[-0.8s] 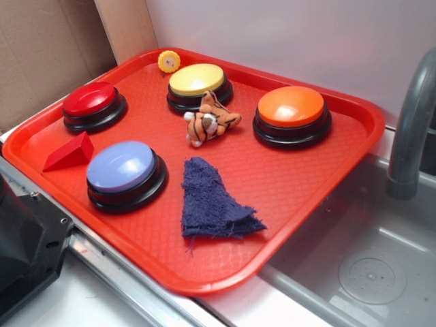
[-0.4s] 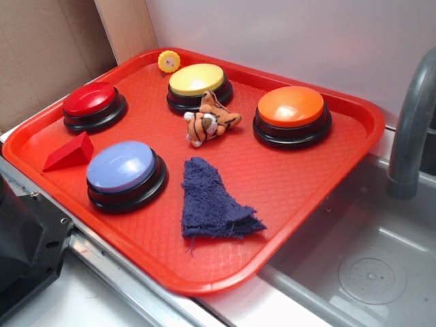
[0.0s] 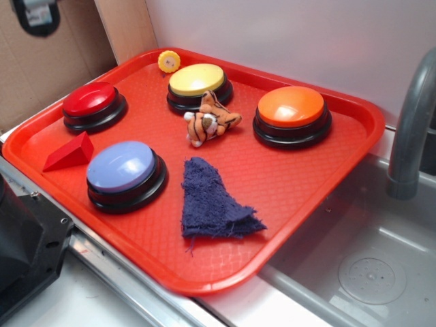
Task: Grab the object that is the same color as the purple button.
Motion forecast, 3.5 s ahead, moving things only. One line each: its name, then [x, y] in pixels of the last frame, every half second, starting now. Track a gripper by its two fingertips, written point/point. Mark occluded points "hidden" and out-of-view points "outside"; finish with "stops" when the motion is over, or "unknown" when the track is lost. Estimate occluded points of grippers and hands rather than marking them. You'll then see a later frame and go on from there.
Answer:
dark purple cloth: [213, 204] [213, 204] [213, 204] [214, 205] [214, 205] [215, 203] [183, 183] [129, 112]
robot's right gripper: [32, 6]/[47, 34] [147, 84]/[126, 130] [224, 147]/[176, 179] [236, 206]/[185, 234] [235, 213]/[190, 244] [230, 216]/[204, 241] [190, 205]/[181, 227] [142, 122]/[147, 137]

